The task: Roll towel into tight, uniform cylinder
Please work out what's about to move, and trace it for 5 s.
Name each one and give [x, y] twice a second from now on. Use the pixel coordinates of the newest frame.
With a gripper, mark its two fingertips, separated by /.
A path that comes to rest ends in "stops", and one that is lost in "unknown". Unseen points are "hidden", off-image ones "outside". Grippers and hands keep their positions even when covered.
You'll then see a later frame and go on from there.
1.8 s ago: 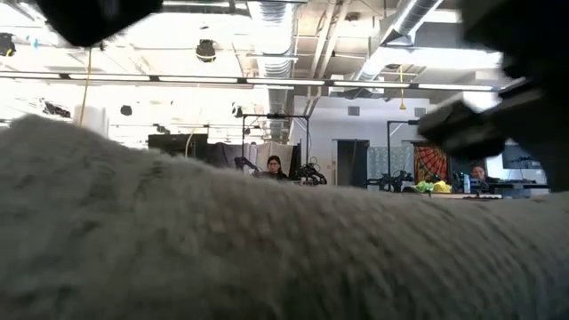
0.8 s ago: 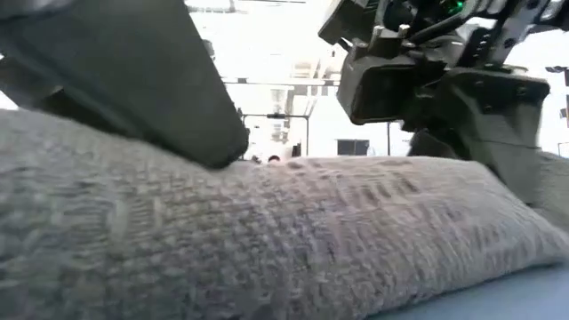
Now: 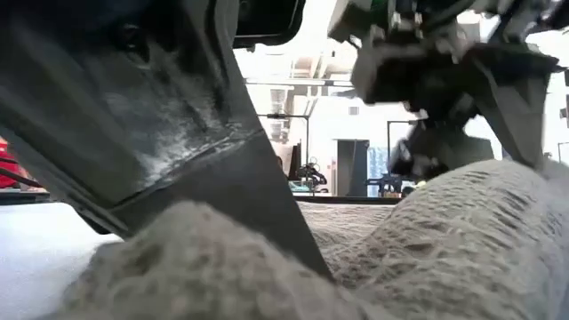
grey woven towel: [351, 260] [356, 260] [354, 261] [342, 265] [319, 265] [292, 248] [284, 236] [286, 236] [301, 247] [310, 251] [333, 253]
left gripper: [338, 293]/[298, 265] [336, 298]/[298, 267] [339, 298]/[300, 267] [340, 298]/[300, 267] [298, 301]/[268, 267] [282, 143]/[248, 126] [266, 89]/[248, 82] [298, 86]/[270, 74] [246, 235]/[236, 197] [241, 292]/[241, 255] [216, 315]/[216, 276]
right gripper: [533, 171]/[471, 182] [567, 116]/[514, 137] [567, 165]/[544, 165] [567, 223]/[554, 213] [567, 226]/[565, 213] [557, 229]/[536, 216] [534, 228]/[500, 216] [514, 222]/[489, 213] [514, 222]/[489, 213] [517, 222]/[492, 213] [541, 205]/[500, 205]

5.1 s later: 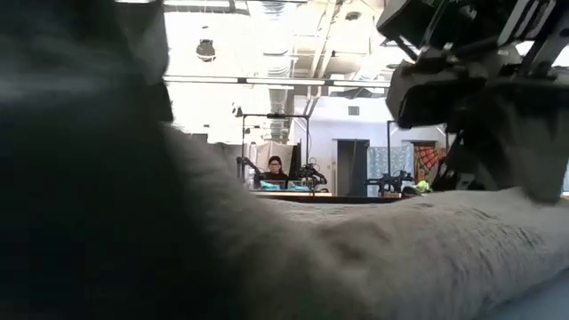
grey woven towel: [338, 253] [329, 251] [330, 252] [333, 254] [338, 240] [258, 209] [262, 178] [365, 238] [373, 262] [405, 236] [423, 208]
left gripper: [209, 318]/[209, 280] [166, 318]/[183, 284] [187, 318]/[194, 284] [200, 318]/[200, 284] [187, 318]/[200, 289] [133, 302]/[169, 236] [338, 222]/[302, 196] [409, 240]/[320, 227] [498, 307]/[338, 284] [351, 276]/[301, 253] [341, 303]/[300, 265]
right gripper: [547, 201]/[502, 203] [556, 126]/[527, 142] [567, 146]/[567, 151] [567, 200]/[567, 196] [567, 196]/[567, 196] [567, 222]/[547, 209] [567, 196]/[560, 191] [567, 218]/[547, 212] [567, 222]/[551, 213] [565, 224]/[543, 215] [552, 227]/[518, 218]

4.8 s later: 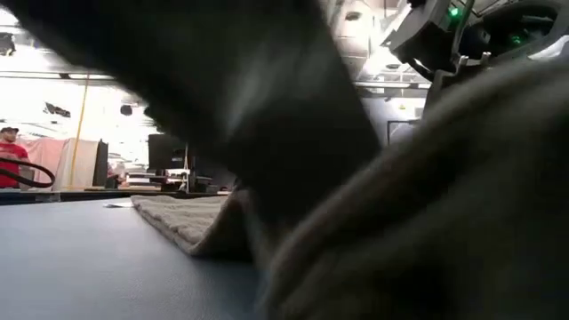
grey woven towel: [427, 218] [417, 193] [396, 179] [332, 205] [289, 224] [289, 228] [284, 225] [270, 210] [257, 196] [266, 208] [266, 227]
left gripper: [365, 298]/[311, 267] [305, 310]/[284, 262] [258, 289]/[259, 232] [261, 133]/[245, 104] [272, 61]/[245, 50] [301, 157]/[272, 146] [314, 211]/[286, 201] [303, 200]/[279, 194] [291, 190]/[271, 187] [163, 237]/[182, 216] [114, 262]/[138, 231]
right gripper: [560, 227]/[525, 218] [540, 227]/[507, 218] [524, 227]/[493, 218] [522, 227]/[491, 218] [520, 227]/[489, 218] [520, 227]/[489, 218] [501, 221]/[471, 213] [452, 208]/[427, 201] [403, 195]/[382, 189] [344, 196]/[327, 192] [323, 206]/[306, 202]

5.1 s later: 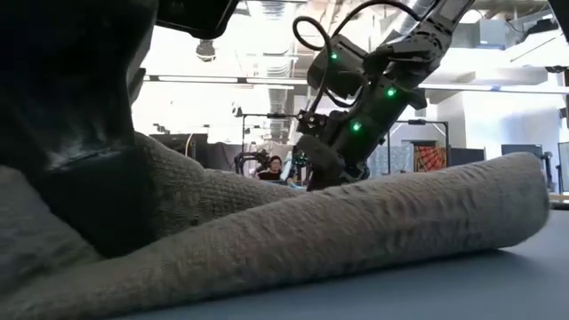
grey woven towel: [262, 227] [280, 233] [293, 231] [286, 221] [248, 209] [258, 232] [244, 236] [242, 233] [243, 231] [258, 240] [276, 253]
left gripper: [129, 256]/[147, 227] [124, 274]/[142, 236] [54, 286]/[104, 244] [86, 246]/[120, 218] [139, 186]/[164, 177] [122, 275]/[152, 233] [126, 252]/[154, 220] [153, 200]/[172, 187] [182, 150]/[192, 155] [147, 188]/[156, 176] [107, 233]/[130, 226]
right gripper: [325, 206]/[307, 203] [298, 178]/[280, 176] [314, 209]/[296, 204] [390, 201]/[371, 197] [539, 159]/[514, 159] [567, 172]/[564, 176] [555, 235]/[530, 225] [547, 247]/[516, 234] [541, 246]/[511, 232] [538, 244]/[509, 231] [529, 244]/[502, 229]

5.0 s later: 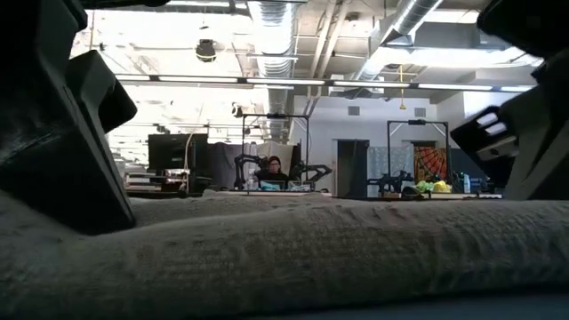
grey woven towel: [276, 253] [279, 247] [275, 244] [271, 244] [275, 244] [279, 248] [273, 247] [283, 212] [247, 212] [231, 213] [224, 198]
left gripper: [107, 233]/[130, 226] [105, 221]/[134, 214] [75, 81]/[109, 79] [14, 27]/[43, 30] [30, 162]/[5, 161] [37, 244]/[0, 248] [47, 247]/[0, 262] [4, 199]/[0, 209] [0, 196]/[0, 198] [0, 196]/[0, 196] [0, 60]/[0, 53]
right gripper: [529, 244]/[502, 229] [559, 168]/[552, 164] [567, 131]/[567, 131] [567, 131]/[567, 131] [567, 172]/[567, 169] [567, 204]/[567, 196] [567, 244]/[567, 232] [567, 233]/[567, 224] [567, 240]/[557, 225] [567, 244]/[548, 229] [567, 244]/[547, 229]

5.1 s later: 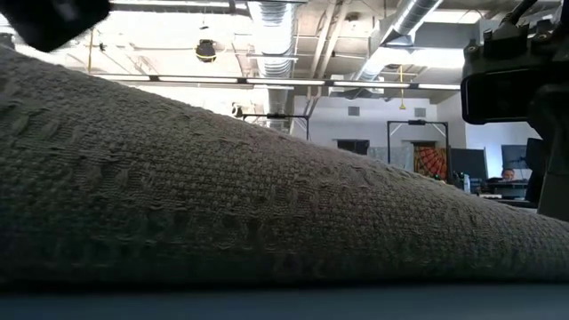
grey woven towel: [222, 194] [222, 194] [236, 209] [262, 242] [277, 229] [280, 227] [280, 227] [280, 228] [278, 229] [278, 218] [276, 212]
left gripper: [0, 27]/[0, 18] [258, 49]/[236, 36] [206, 156]/[204, 156] [167, 229]/[191, 219] [157, 234]/[184, 220] [158, 235]/[185, 220] [158, 235]/[185, 220] [155, 234]/[184, 220] [150, 225]/[179, 213] [173, 137]/[188, 130] [213, 40]/[209, 31]
right gripper: [567, 244]/[547, 229] [567, 244]/[547, 229] [567, 244]/[547, 229] [567, 244]/[544, 229] [567, 137]/[565, 135] [545, 123]/[560, 127] [487, 165]/[533, 171] [467, 185]/[503, 186] [546, 250]/[549, 220] [567, 247]/[567, 227] [567, 244]/[567, 227]

